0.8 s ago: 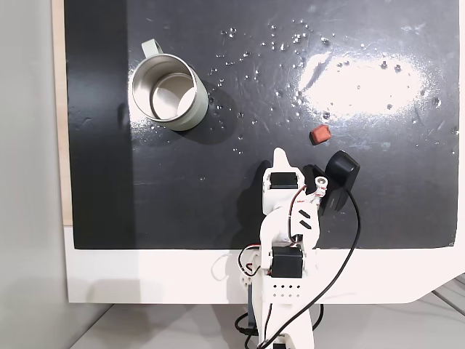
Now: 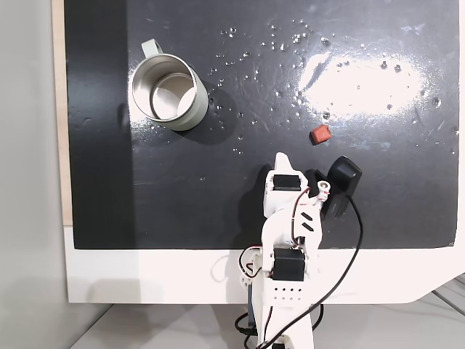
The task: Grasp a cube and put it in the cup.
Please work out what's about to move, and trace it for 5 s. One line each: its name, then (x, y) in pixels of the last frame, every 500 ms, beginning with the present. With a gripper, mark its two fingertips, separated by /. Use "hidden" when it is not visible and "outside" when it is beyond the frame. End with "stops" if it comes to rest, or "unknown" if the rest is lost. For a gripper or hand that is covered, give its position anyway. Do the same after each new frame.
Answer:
gripper: (283, 155)/(283, 155) (298, 153)/(298, 153) (333, 144)/(333, 144) (339, 129)/(339, 129) (322, 131)/(322, 131) (330, 138)/(322, 115) (328, 145)/(317, 117) (329, 147)/(319, 122) (328, 147)/(319, 125) (328, 147)/(323, 134) (327, 148)/(324, 139)

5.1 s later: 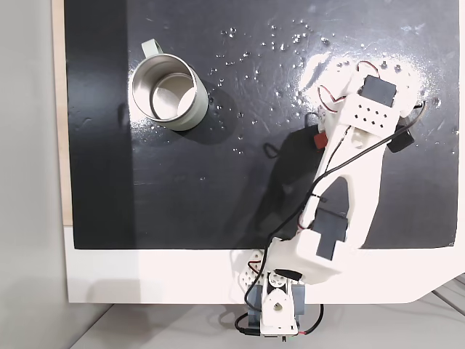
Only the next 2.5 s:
gripper: (328, 145)/(325, 136) (330, 128)/(327, 117) (323, 105)/(321, 93) (237, 63)/(233, 51) (173, 82)/(166, 72) (166, 92)/(154, 75)

